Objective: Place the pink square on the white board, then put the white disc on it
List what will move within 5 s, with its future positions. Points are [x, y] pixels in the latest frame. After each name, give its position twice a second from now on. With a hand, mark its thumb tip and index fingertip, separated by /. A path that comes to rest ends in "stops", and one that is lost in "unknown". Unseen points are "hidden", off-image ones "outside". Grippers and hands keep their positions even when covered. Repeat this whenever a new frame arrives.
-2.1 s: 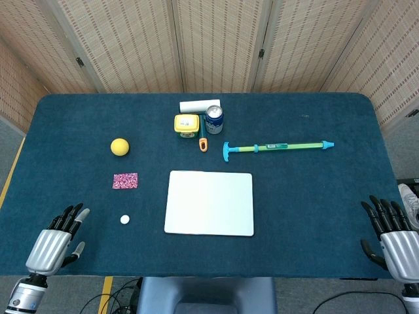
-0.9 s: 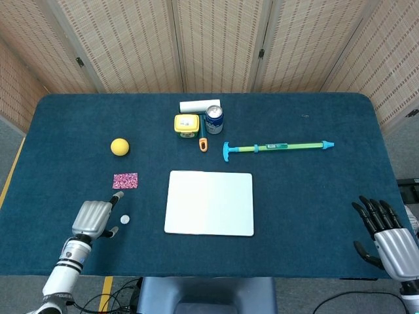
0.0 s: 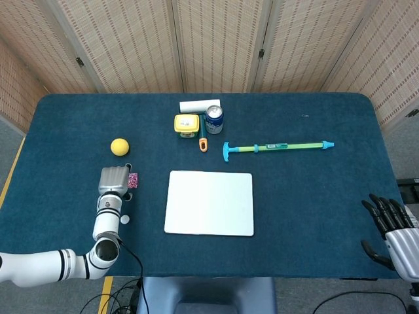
pink patterned card: [125, 181] [125, 181] [125, 181] [125, 181] [125, 181] [125, 182] [129, 183] [151, 186] [185, 202] [201, 208] [201, 205]
left robot hand: [130, 194]/[129, 166] [126, 193]/[124, 165] [126, 192]/[124, 165] [125, 191]/[124, 166] [125, 190]/[125, 168] [124, 190]/[123, 170] [127, 190]/[127, 172] [147, 195]/[149, 175] [182, 210]/[188, 189] [199, 215]/[207, 194] [192, 215]/[199, 192]
right robot hand: [363, 241]/[363, 201] [363, 241]/[364, 201] [363, 240]/[364, 200] [363, 239]/[363, 200] [363, 239]/[363, 200] [362, 240]/[363, 200] [361, 242]/[361, 203] [362, 247]/[361, 208] [367, 257]/[365, 216] [368, 260]/[366, 220] [368, 259]/[366, 220]

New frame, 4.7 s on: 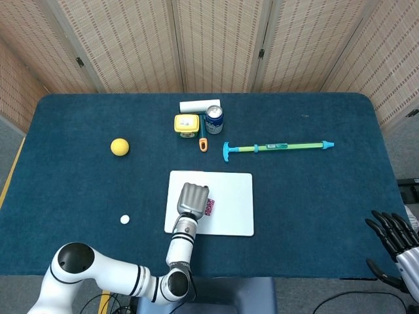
small white disc: [125, 219] [125, 219] [125, 219] hidden [125, 219] [125, 219] [125, 219] [123, 220] [124, 219] [137, 217] [156, 214]
left robot hand: [200, 213]/[207, 192] [186, 216]/[194, 191] [167, 221]/[173, 193] [131, 229]/[133, 206] [128, 228]/[129, 206] [125, 227]/[127, 207] [126, 226]/[127, 210] [124, 225]/[124, 212] [125, 225]/[124, 213] [138, 223]/[138, 210] [156, 220]/[158, 207]
right robot hand: [368, 260]/[366, 220] [368, 259]/[365, 219] [365, 259]/[362, 220] [357, 262]/[351, 223] [357, 261]/[351, 222] [356, 259]/[351, 221] [356, 257]/[350, 220] [355, 257]/[349, 219] [356, 257]/[351, 219] [357, 257]/[352, 219] [359, 258]/[354, 219]

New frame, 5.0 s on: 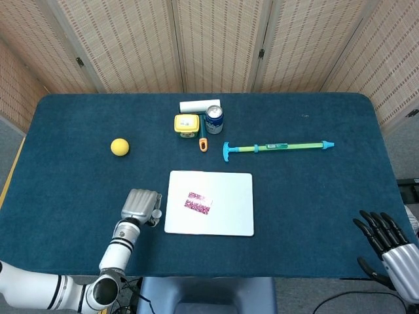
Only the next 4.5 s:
small white disc: [156, 214] [179, 213] [192, 210] [201, 205] [200, 204] [198, 203] [195, 202] stops
left robot hand: [156, 220]/[158, 207] [179, 219]/[182, 205] [191, 216]/[195, 202] [199, 211]/[204, 198] [198, 210]/[203, 197] [195, 209]/[200, 195] [191, 208]/[198, 193] [189, 211]/[198, 191] [166, 218]/[174, 190] [132, 221]/[139, 186]
right robot hand: [359, 258]/[354, 219] [363, 258]/[361, 218] [370, 254]/[369, 215] [374, 250]/[375, 209] [375, 249]/[377, 208] [375, 248]/[377, 207] [375, 247]/[376, 207] [373, 249]/[373, 209] [368, 251]/[367, 211] [365, 250]/[363, 211]

